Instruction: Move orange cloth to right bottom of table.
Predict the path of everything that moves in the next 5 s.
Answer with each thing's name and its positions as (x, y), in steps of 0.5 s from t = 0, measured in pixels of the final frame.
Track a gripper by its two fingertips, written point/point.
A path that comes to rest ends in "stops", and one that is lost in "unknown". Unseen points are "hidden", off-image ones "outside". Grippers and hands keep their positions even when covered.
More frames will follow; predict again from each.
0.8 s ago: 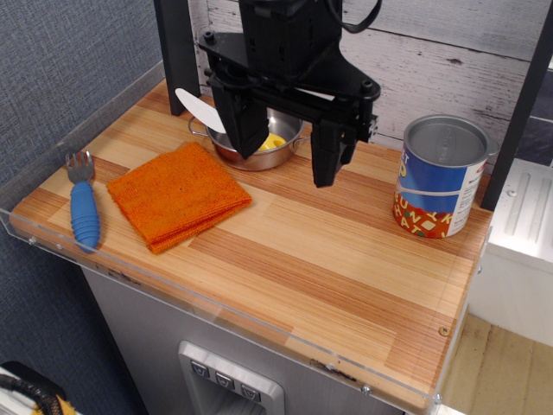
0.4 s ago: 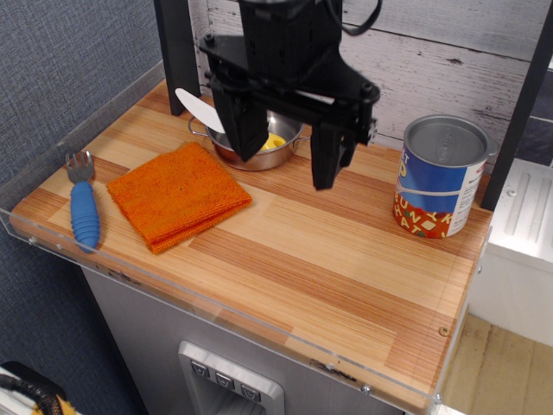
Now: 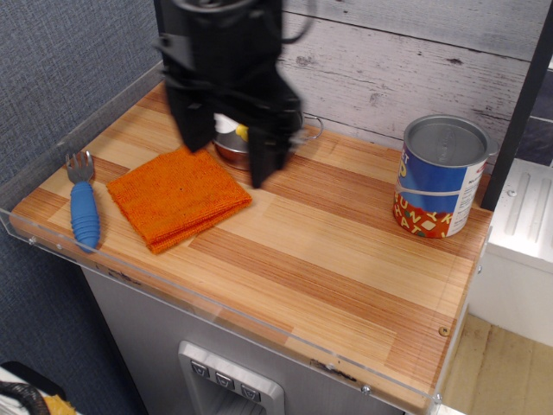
orange cloth: (178, 195) (178, 195) (178, 195) (178, 195) (179, 198) (205, 224) (232, 250) (274, 272) (310, 287) (321, 290) (327, 292)
black robot gripper: (195, 151)/(259, 187) (180, 162)/(226, 187) (165, 173)/(192, 188) (149, 185)/(159, 188) (165, 216)/(171, 218) (194, 246)/(200, 248) (223, 277)/(230, 278) (265, 300)/(273, 303) (308, 316)/(316, 318) (314, 319)/(323, 322) (304, 304)/(327, 313)

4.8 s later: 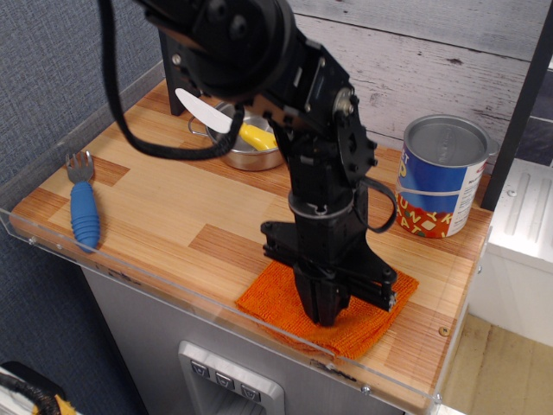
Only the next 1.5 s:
black robot gripper: (317, 322)/(327, 324) (285, 278)/(327, 295) (238, 222)/(297, 250) (168, 148)/(223, 181)

